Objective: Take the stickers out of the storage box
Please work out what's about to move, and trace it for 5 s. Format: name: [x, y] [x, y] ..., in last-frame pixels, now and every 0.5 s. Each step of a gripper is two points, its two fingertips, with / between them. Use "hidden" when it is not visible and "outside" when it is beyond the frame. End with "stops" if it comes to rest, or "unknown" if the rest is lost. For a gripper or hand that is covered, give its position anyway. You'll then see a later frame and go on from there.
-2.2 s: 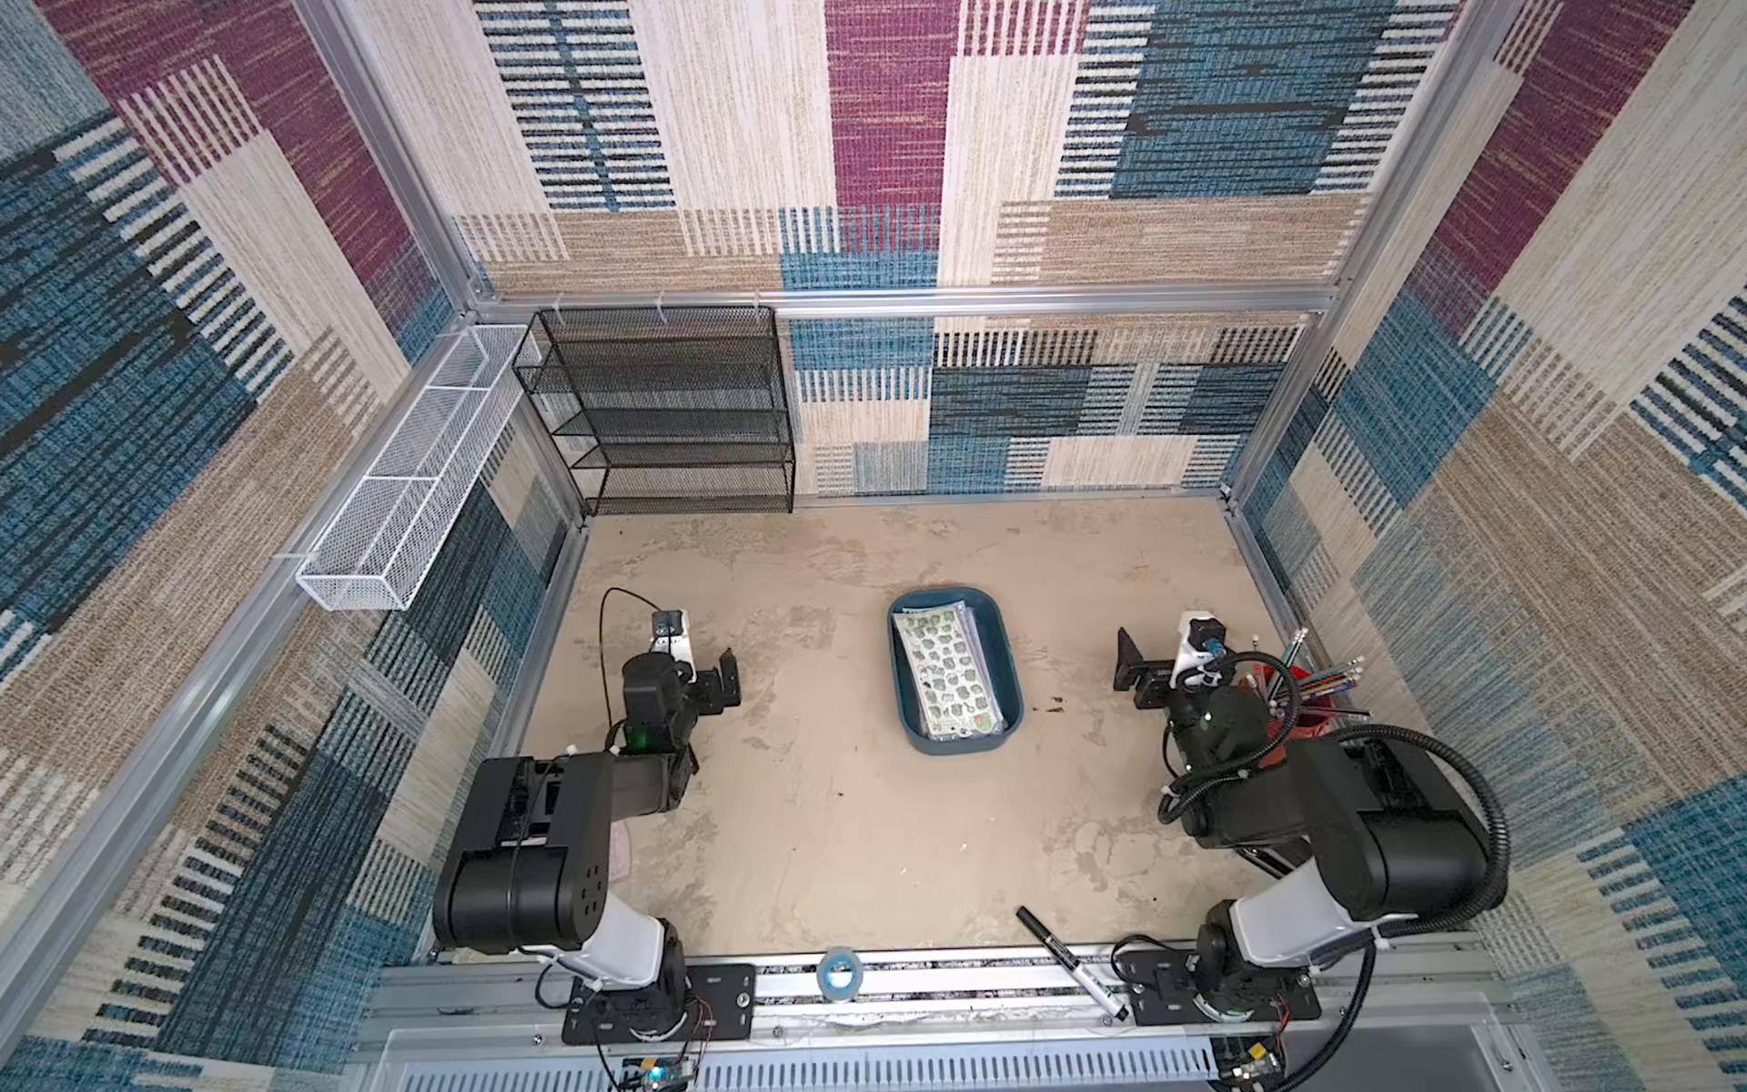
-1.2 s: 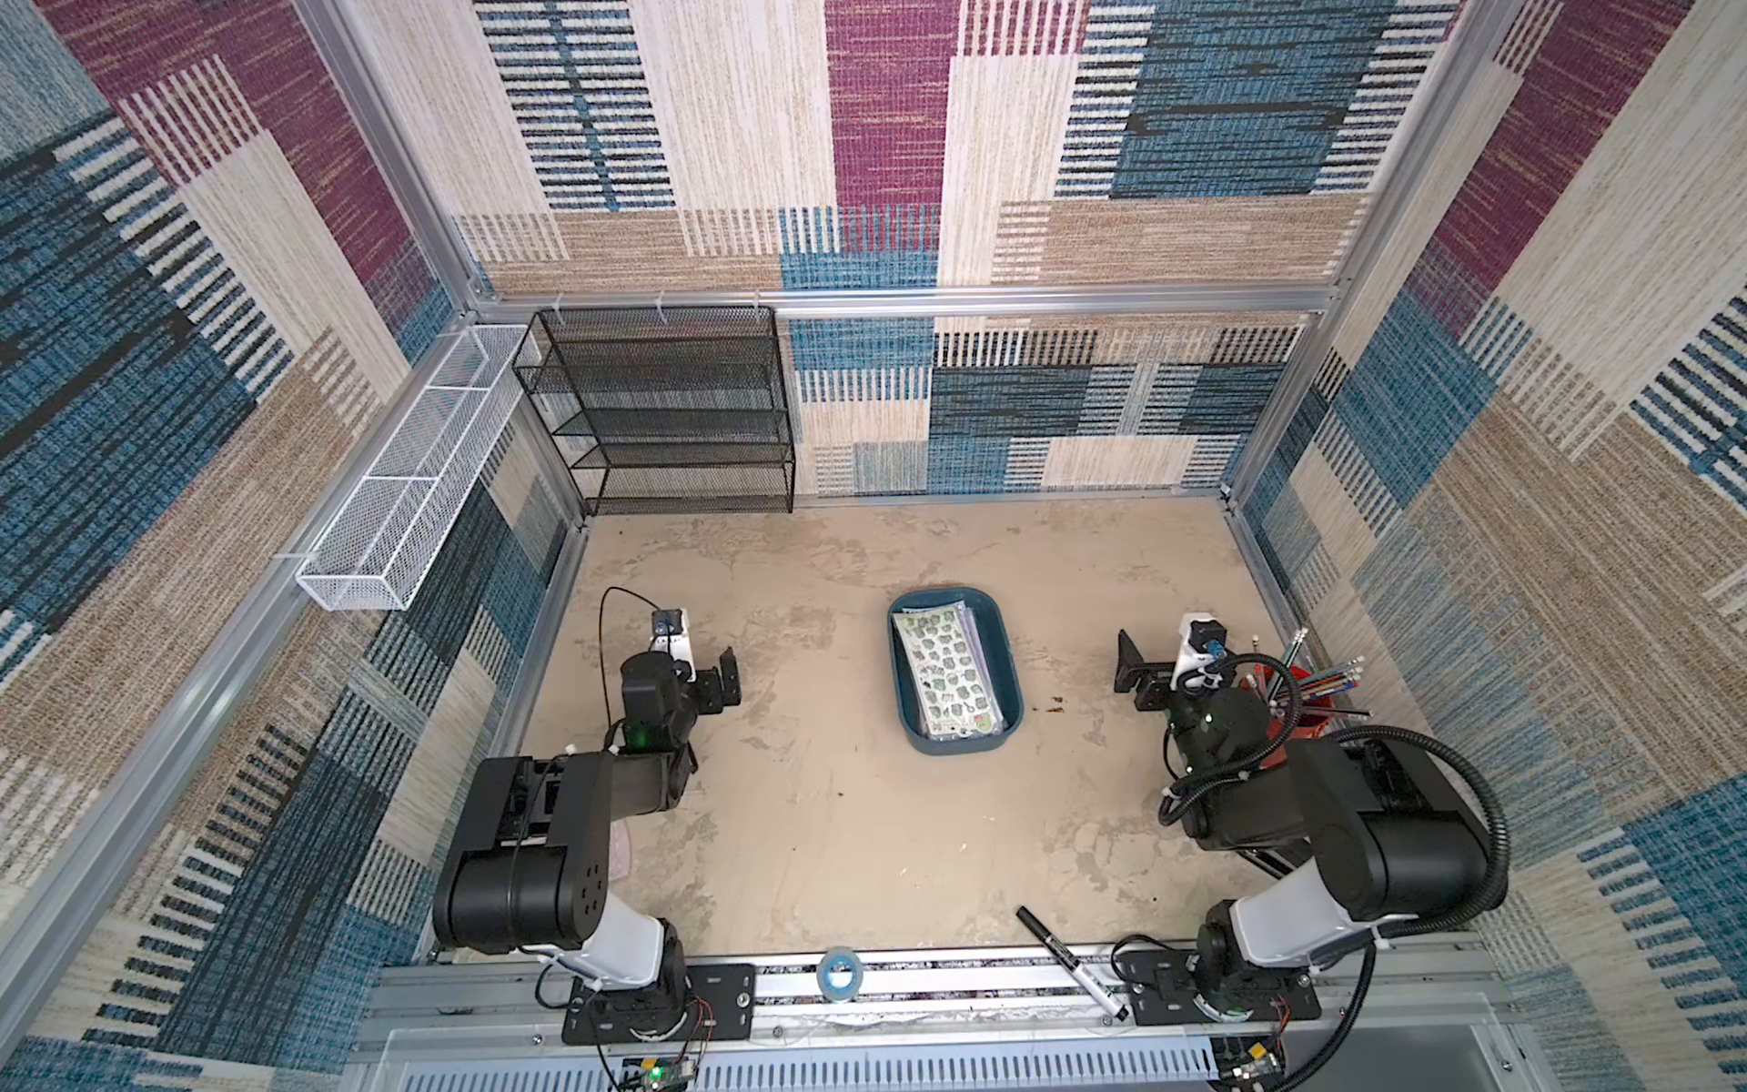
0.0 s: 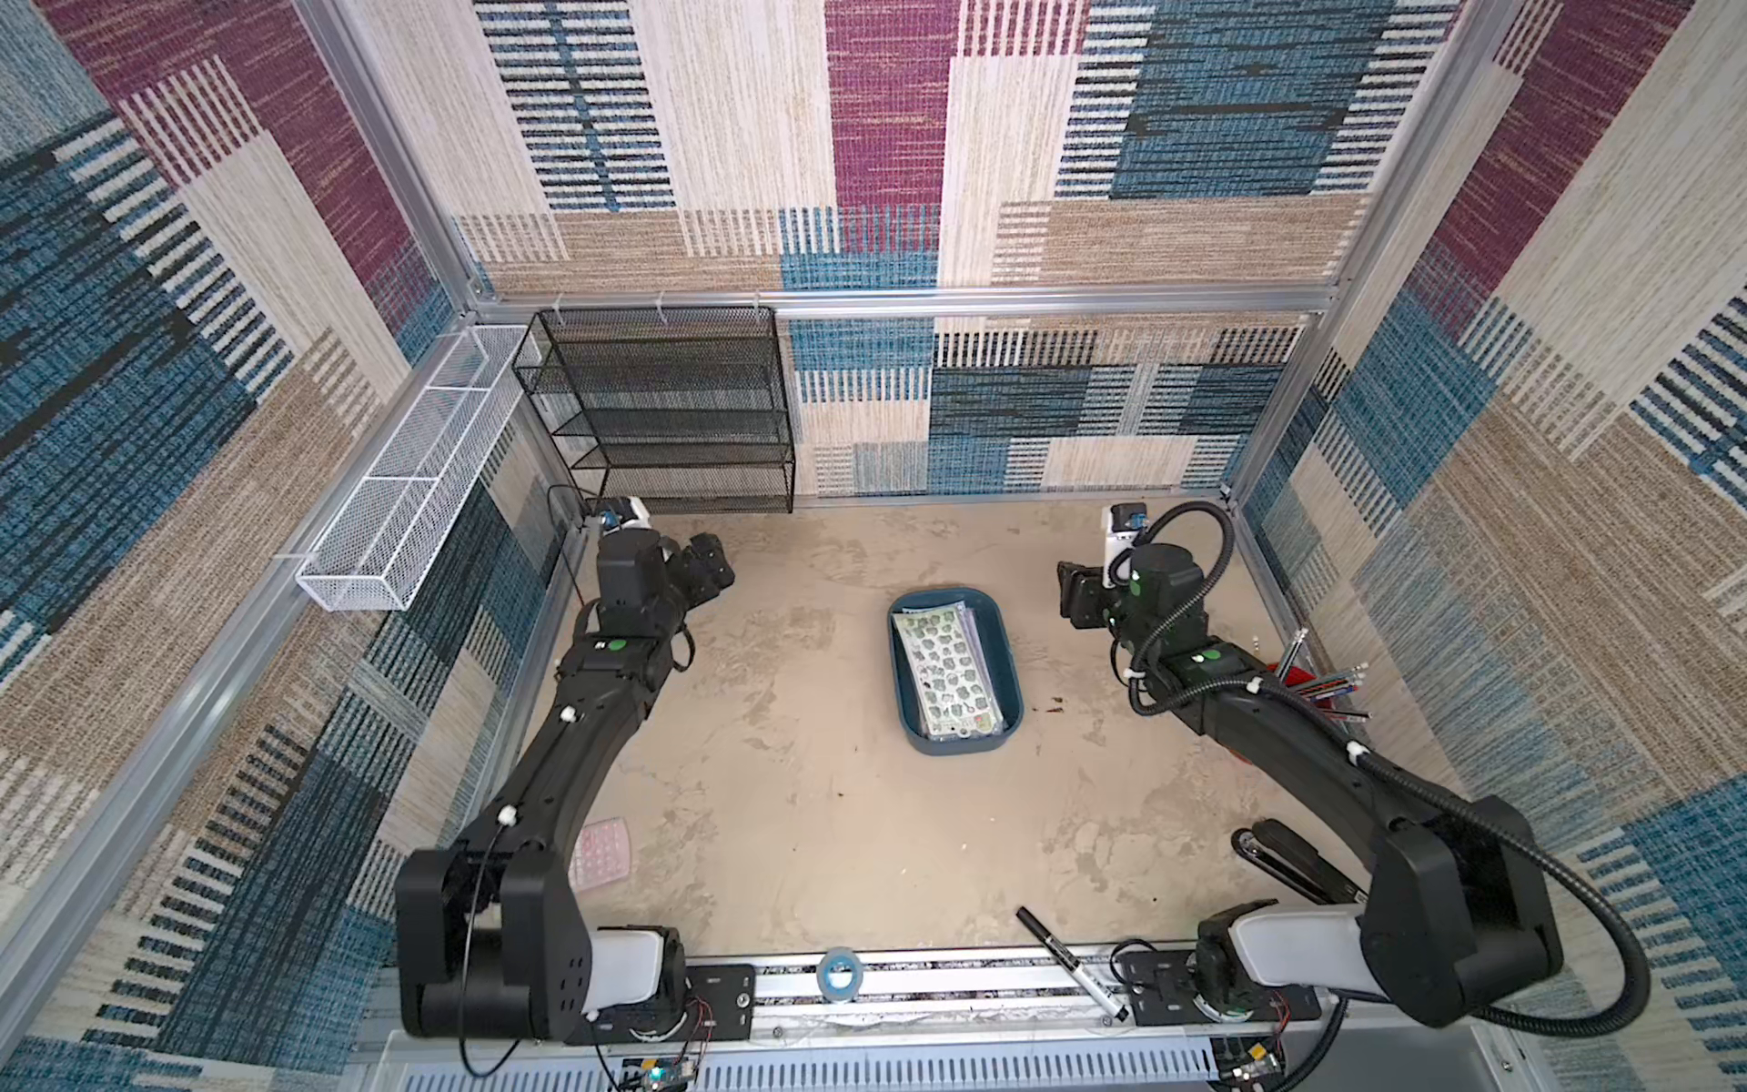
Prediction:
robot's left gripper: [661, 569]/[715, 541] [804, 657]/[847, 638] [870, 656]/[896, 646] [883, 677]/[894, 674] [892, 710]/[906, 709] [892, 688]/[920, 684] [883, 669]/[913, 660] [879, 662]/[908, 652] [876, 674]/[907, 663] [892, 660]/[896, 658] [896, 641]/[897, 640]
robot's right gripper: [1063, 564]/[1109, 564] [1002, 616]/[1013, 616] [984, 588]/[1008, 595] [986, 586]/[1017, 595] [992, 641]/[1027, 649] [998, 666]/[1019, 670] [964, 699]/[989, 702] [967, 639]/[969, 639] [929, 667]/[930, 667] [923, 687]/[924, 687] [928, 657]/[944, 660]

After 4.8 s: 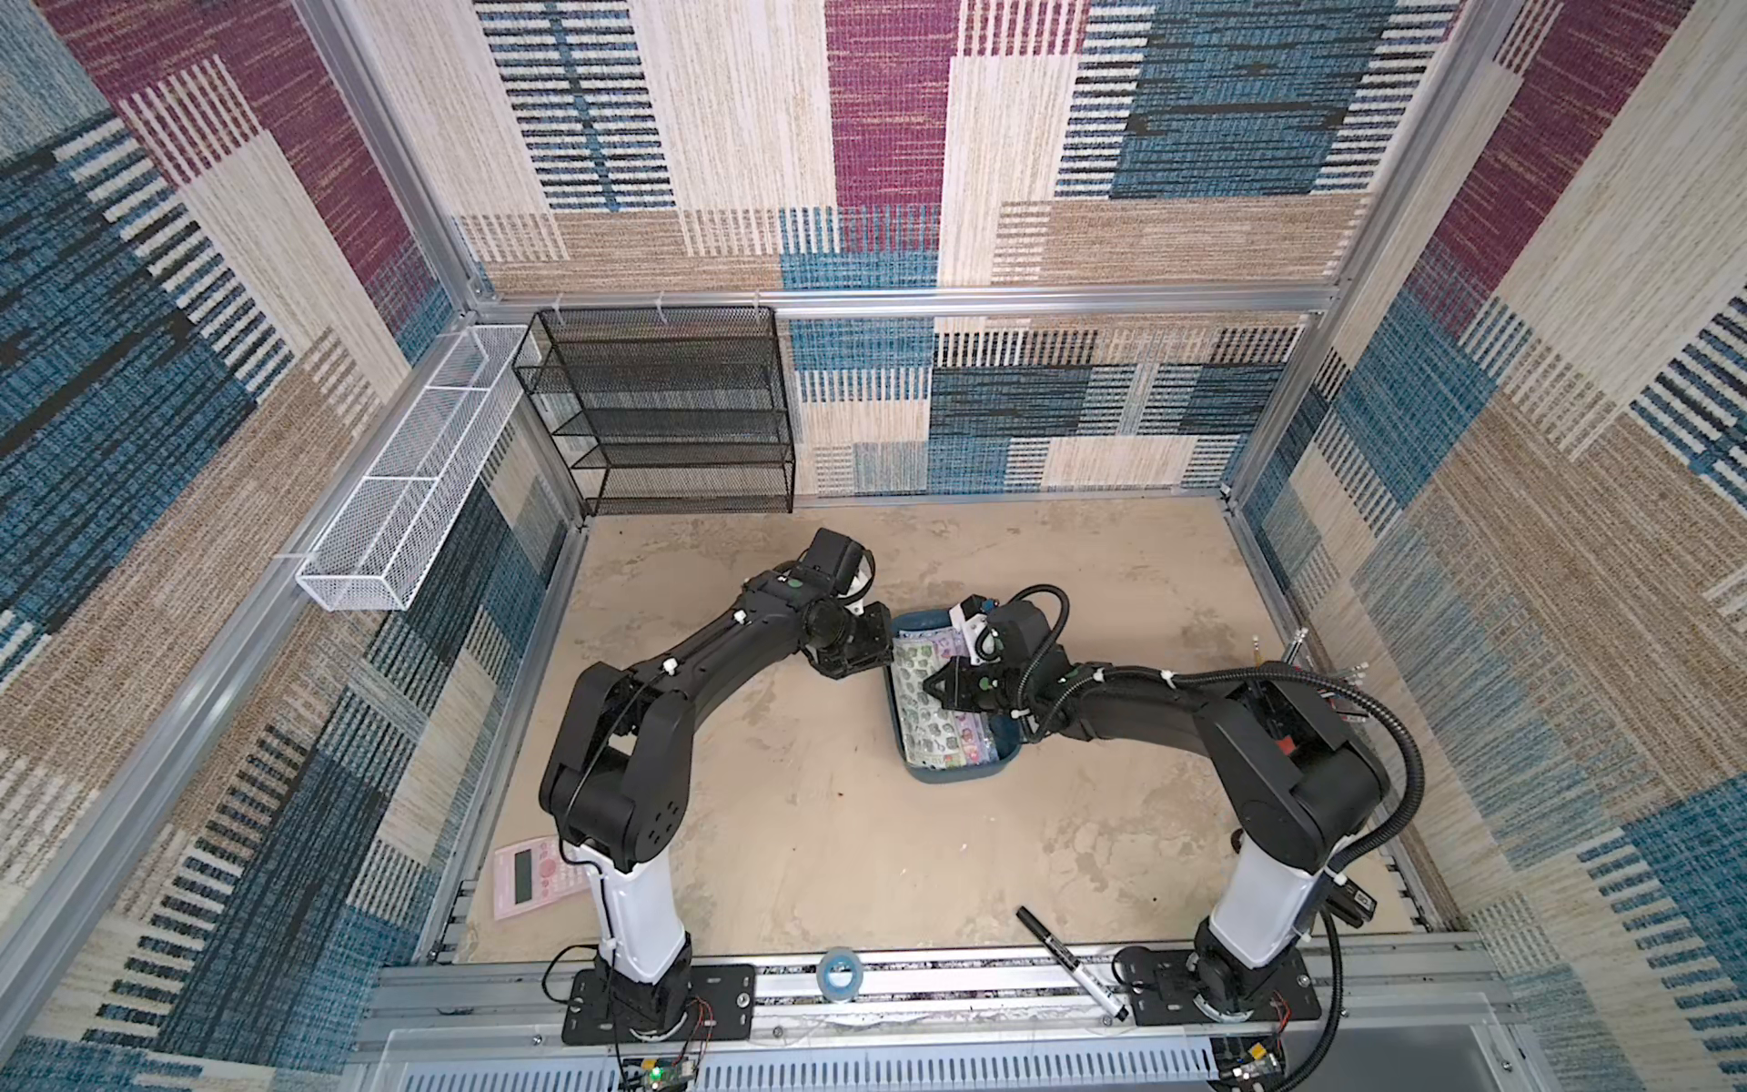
green sticker sheet: [931, 702] [924, 683] [926, 673] [928, 667] [930, 655] [936, 637] [934, 580] [900, 589] [894, 610] [874, 612] [800, 615]
robot's left gripper: [892, 659]/[894, 658] [905, 624]/[906, 624] [912, 613]/[913, 613] [908, 611]/[909, 611] [910, 604]/[911, 603] [897, 599]/[913, 592] [806, 592]/[862, 582] [806, 601]/[863, 605] [877, 592]/[879, 592] [872, 584]/[874, 584] [786, 592]/[788, 592]
robot's right gripper: [924, 685]/[925, 685] [944, 630]/[974, 634] [949, 671]/[963, 672] [943, 672]/[946, 676] [940, 668]/[940, 668] [943, 648]/[943, 649] [942, 592]/[943, 592] [908, 600]/[909, 599] [900, 623]/[900, 622] [895, 619]/[908, 609] [930, 594]/[966, 584]

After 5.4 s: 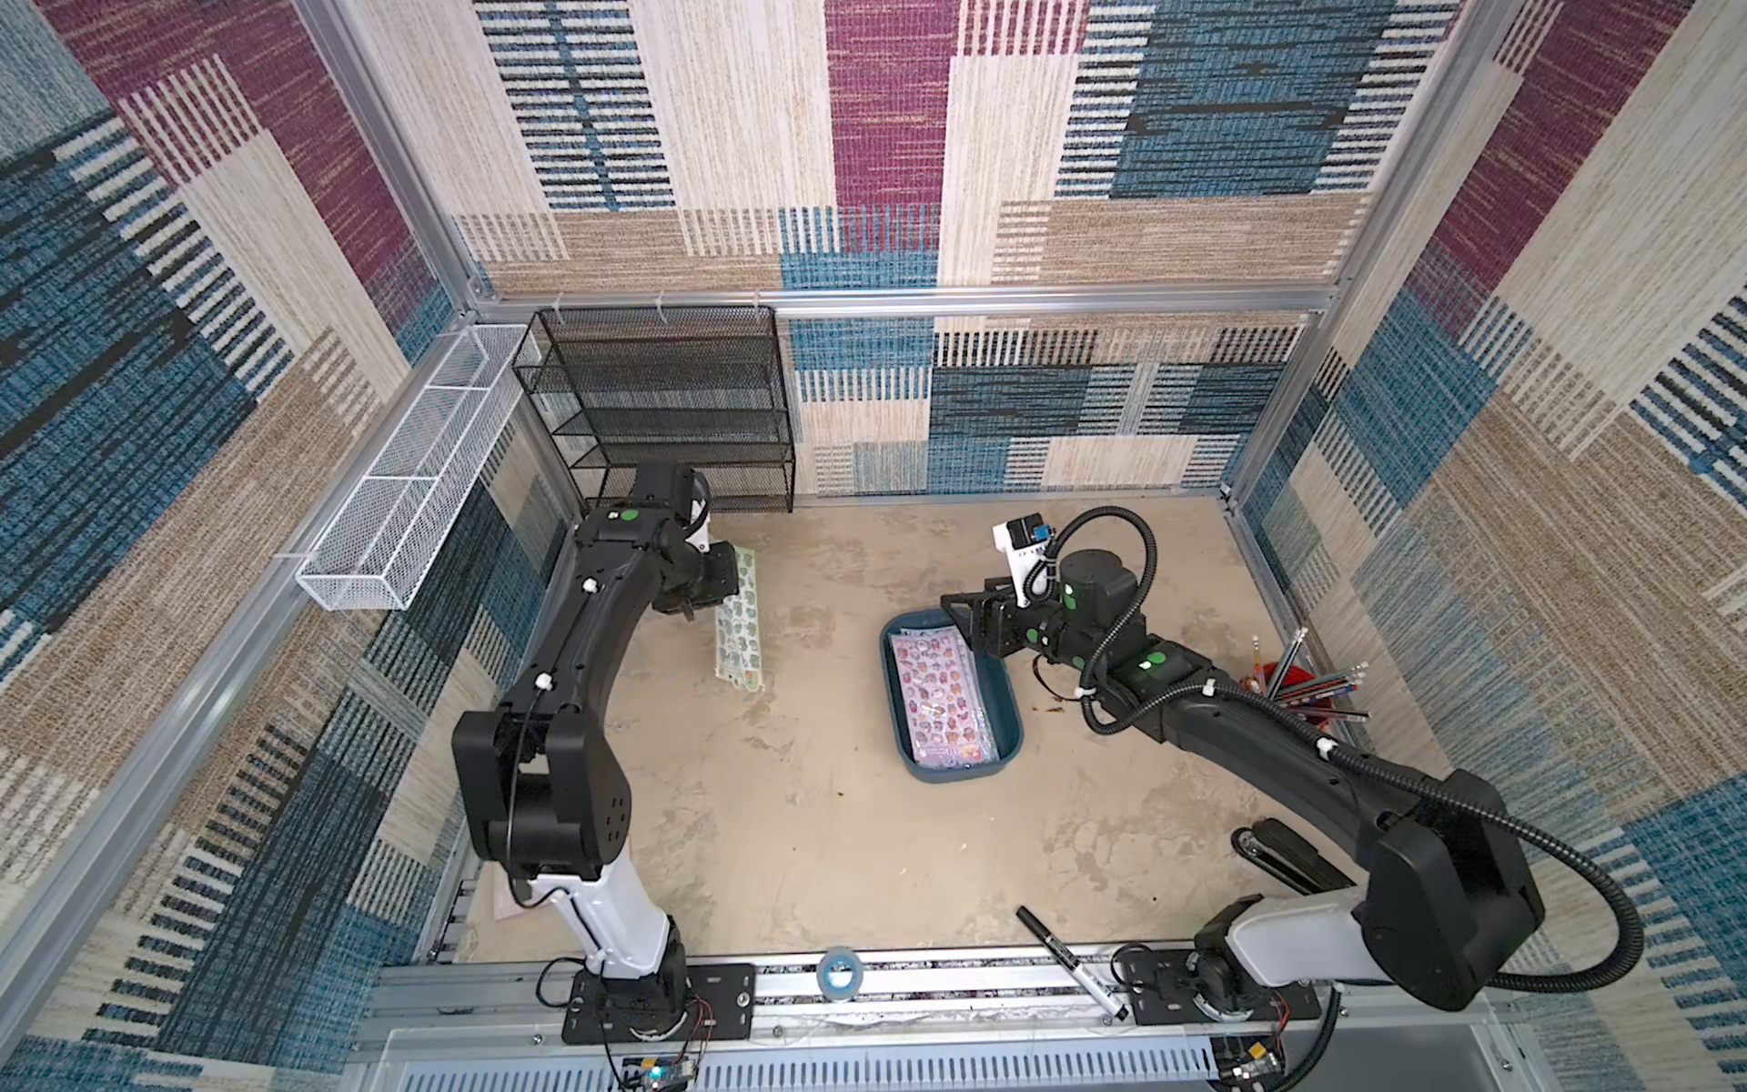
robot's left gripper: [725, 594]/[727, 594] [721, 604]/[723, 603] [704, 616]/[711, 615] [683, 613]/[712, 611] [712, 649]/[732, 643] [731, 658]/[749, 652] [727, 634]/[745, 627] [749, 630]/[774, 623] [825, 674]/[855, 666] [869, 664]/[894, 656] [890, 661]/[893, 660]
robot's right gripper: [943, 598]/[983, 587] [946, 613]/[987, 601] [944, 618]/[984, 608] [949, 617]/[989, 608] [966, 628]/[971, 627] [963, 641]/[967, 640] [962, 642]/[967, 641] [969, 645]/[970, 645] [953, 684]/[954, 684] [926, 701]/[927, 701] [923, 701]/[924, 701]

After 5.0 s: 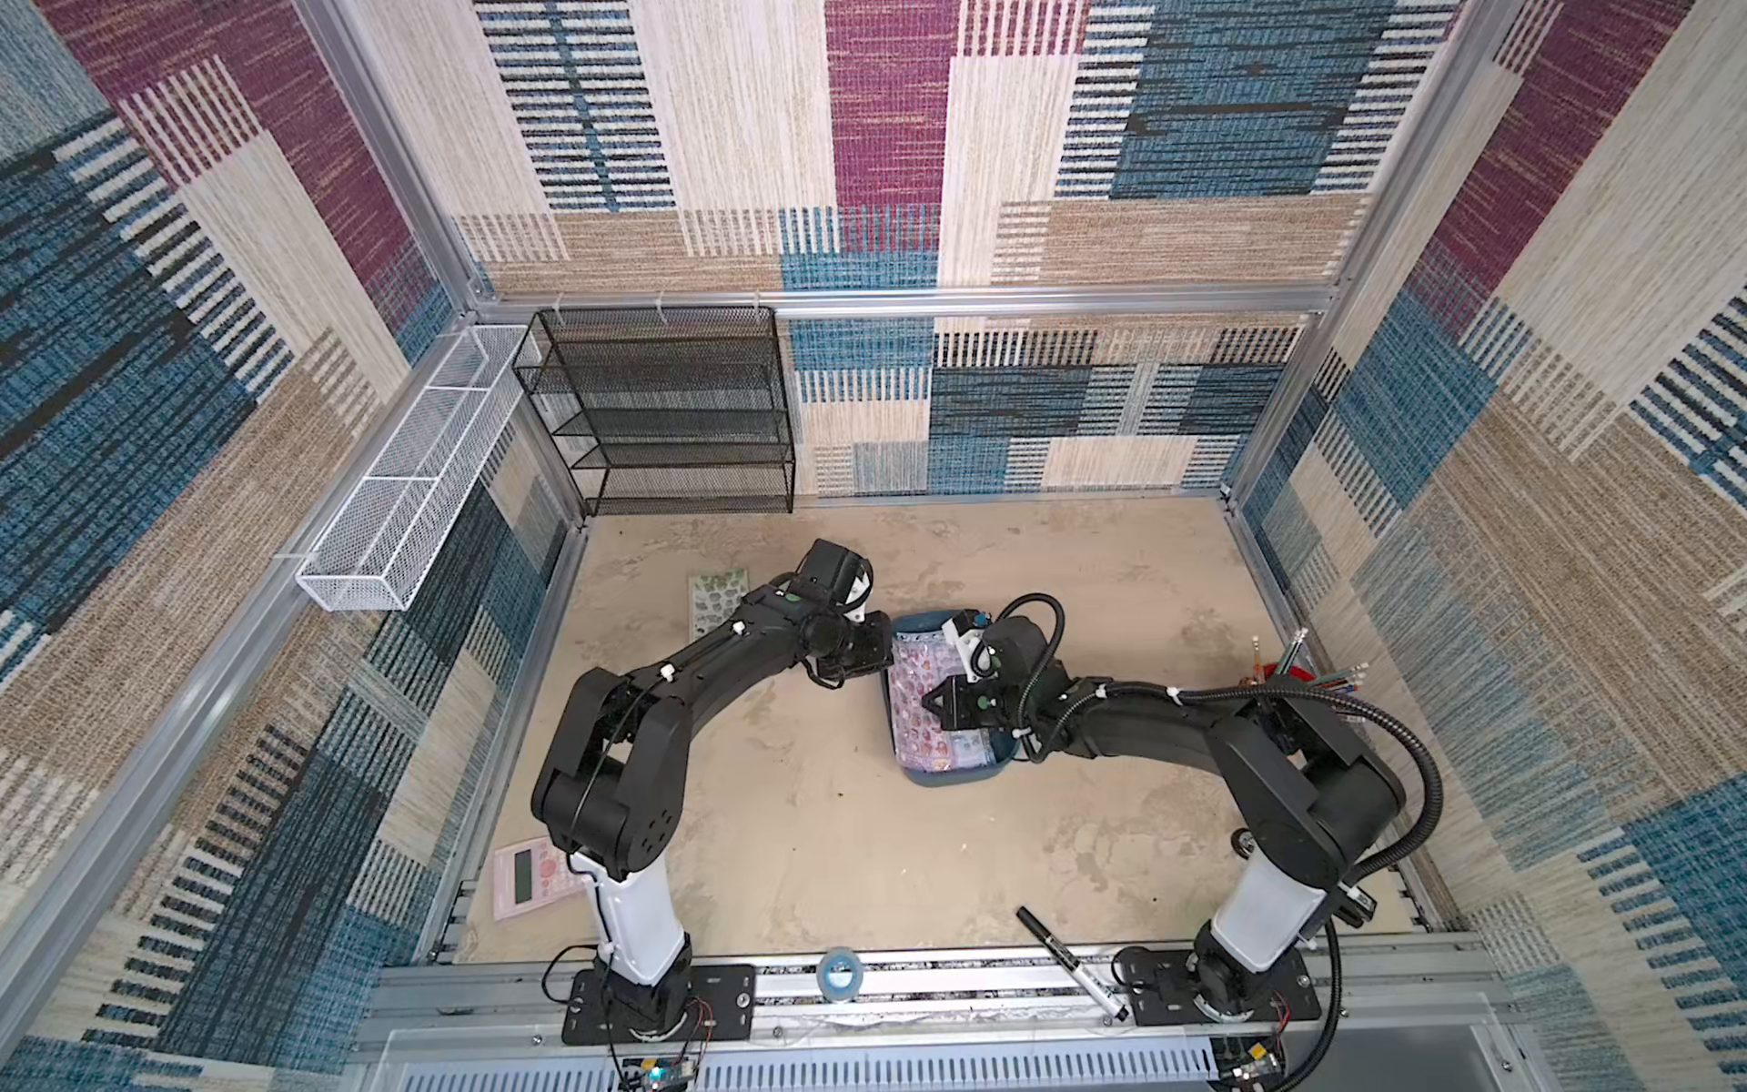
pink sticker sheet: [923, 702] [923, 663] [934, 628] [942, 617] [939, 613] [936, 609] [921, 608] [905, 607] [892, 606] [889, 604] [875, 608]
robot's left gripper: [890, 661]/[893, 660] [905, 614]/[906, 613] [910, 578]/[911, 578] [918, 565]/[919, 564] [902, 554]/[903, 554] [903, 557]/[904, 556] [860, 572]/[899, 564] [817, 570]/[860, 560] [827, 592]/[865, 580] [868, 588]/[869, 587] [871, 584]/[872, 584]
robot's right gripper: [923, 701]/[924, 701] [944, 632]/[963, 632] [955, 623]/[982, 613] [949, 624]/[959, 615] [959, 603]/[974, 598] [956, 610]/[956, 609] [956, 598]/[956, 598] [932, 597]/[933, 597] [912, 605]/[912, 605] [901, 608]/[901, 608] [900, 598]/[915, 597]

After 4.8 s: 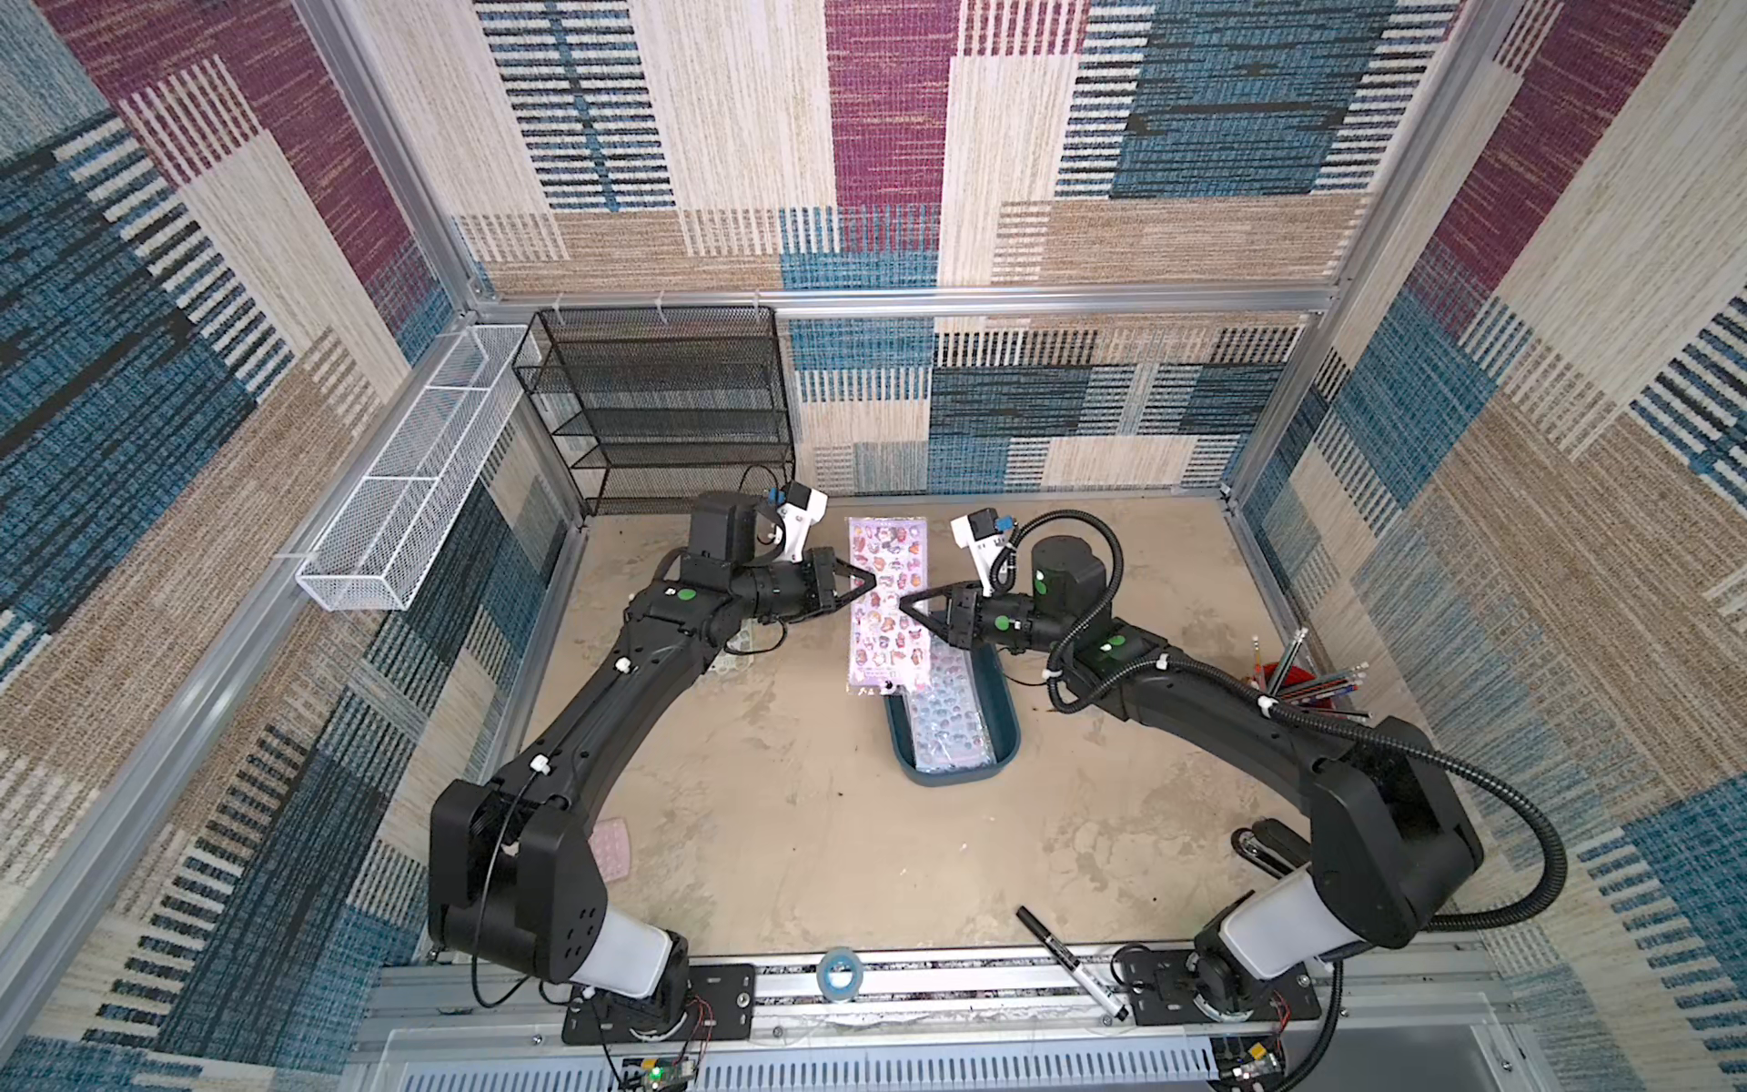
teal storage box: [950, 696] [950, 696] [950, 696] [950, 696] [950, 696] [950, 696] [950, 696] [947, 697] [941, 699] [936, 701] [923, 730]
pink sticker sheet: [887, 603] [856, 615] [826, 624] [803, 628] [806, 617] [805, 617] [801, 617] stops
pale blue sticker sheet: [942, 699] [942, 699] [942, 699] [942, 699] [942, 699] [942, 699] [942, 699] [940, 700] [936, 702] [932, 704] [918, 733]
robot's left gripper: [873, 582]/[875, 581] [852, 591]/[853, 590] [792, 611]/[794, 610] [792, 603]/[793, 602] [796, 591]/[798, 591] [791, 600]/[793, 599] [786, 603]/[788, 603] [774, 600]/[776, 600] [750, 597]/[779, 592] [744, 594]/[777, 588] [746, 616]/[780, 605]
robot's right gripper: [901, 602]/[907, 602] [909, 599]/[928, 598] [937, 621]/[965, 619] [938, 638]/[969, 633] [943, 649]/[975, 644] [928, 659]/[961, 653] [912, 677]/[947, 670] [912, 678]/[949, 670] [904, 697]/[943, 688] [863, 746]/[895, 731] [867, 844]/[890, 815]

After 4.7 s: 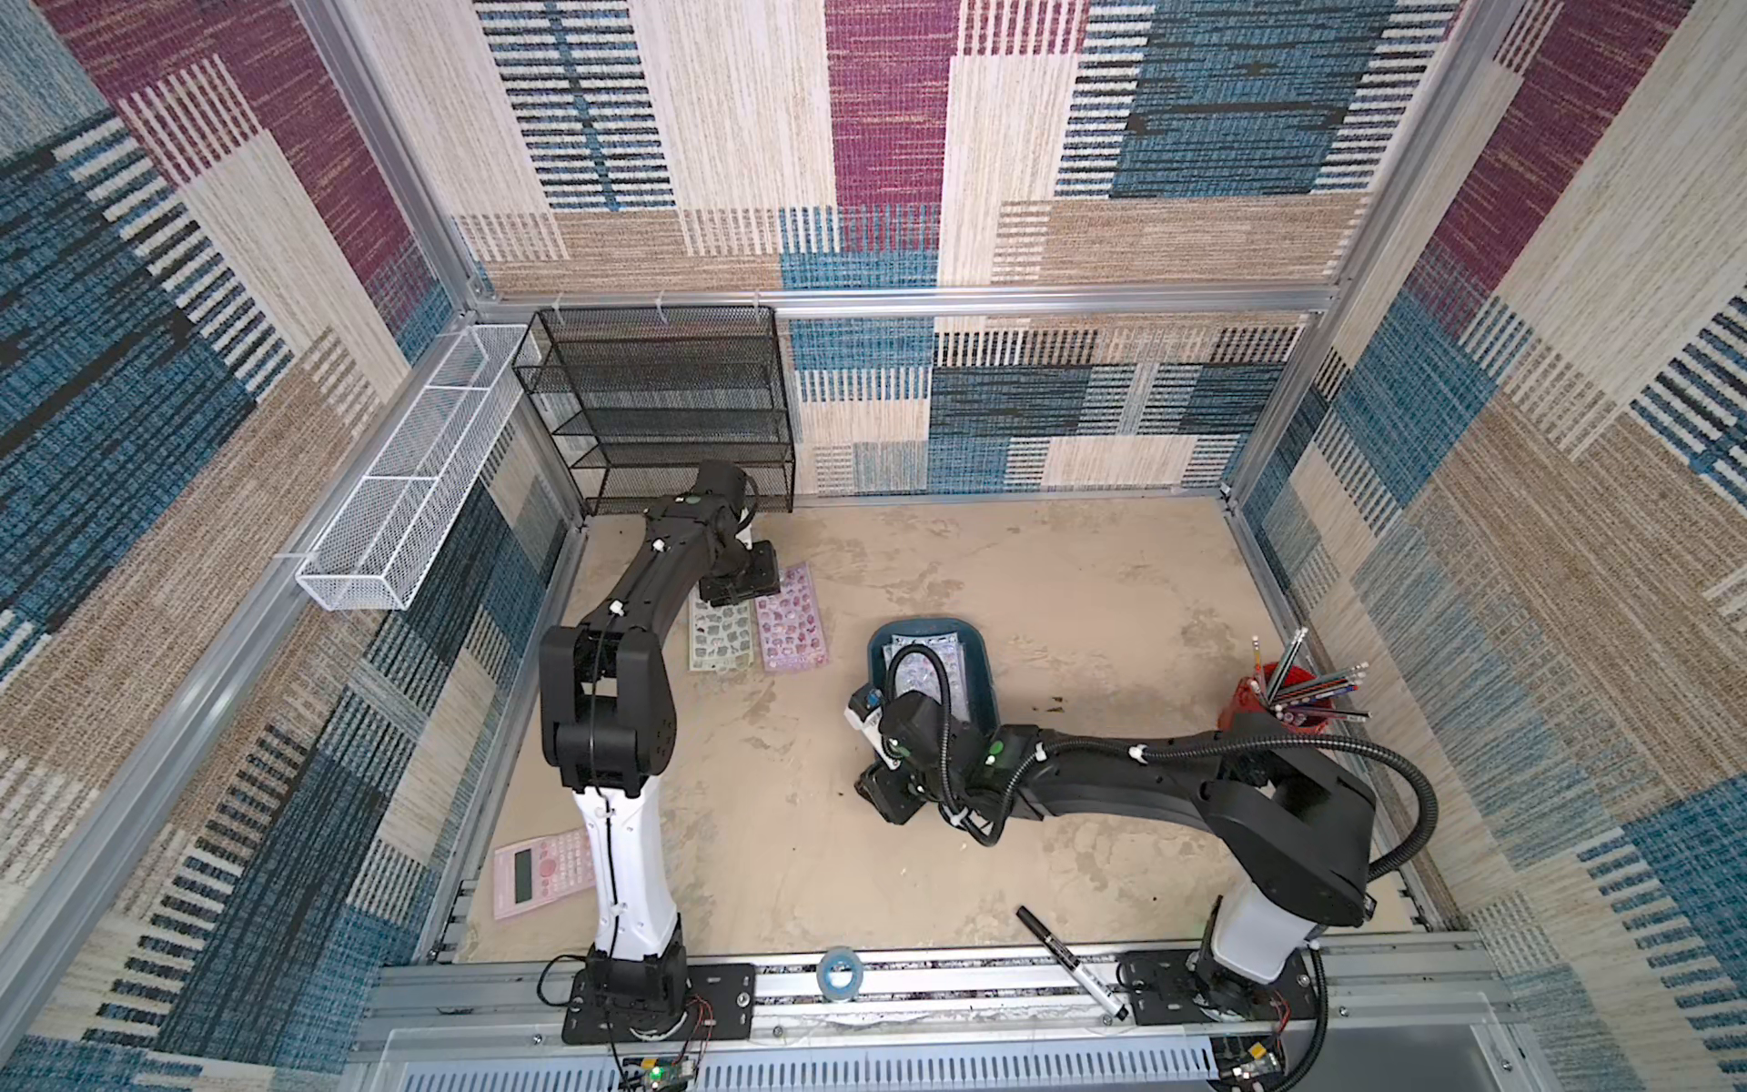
teal storage box: [934, 702] [921, 740] [924, 742] [925, 743] [924, 748] [923, 751] [930, 749] [934, 759] [918, 760] [906, 757] [899, 756]
pale blue sticker sheet: [931, 704] [915, 743] [917, 745] [911, 749] [906, 755] [904, 759] [910, 756] [914, 766] [899, 766] [887, 760] [883, 760]
robot's left gripper: [745, 597]/[778, 590] [759, 634]/[794, 624] [796, 679]/[835, 668] [819, 713]/[857, 699] [826, 699]/[858, 689] [847, 710]/[865, 705] [857, 708]/[860, 707] [862, 709]/[865, 708] [854, 714]/[868, 711] [822, 713]/[865, 702] [820, 718]/[855, 709]
robot's right gripper: [857, 787]/[884, 767] [879, 784]/[899, 765] [946, 709]/[947, 709] [916, 737]/[917, 737] [900, 740]/[901, 740] [902, 749]/[902, 749] [903, 749]/[903, 749] [912, 735]/[921, 734] [911, 746]/[918, 746] [892, 739]/[899, 739] [895, 739]/[902, 739]

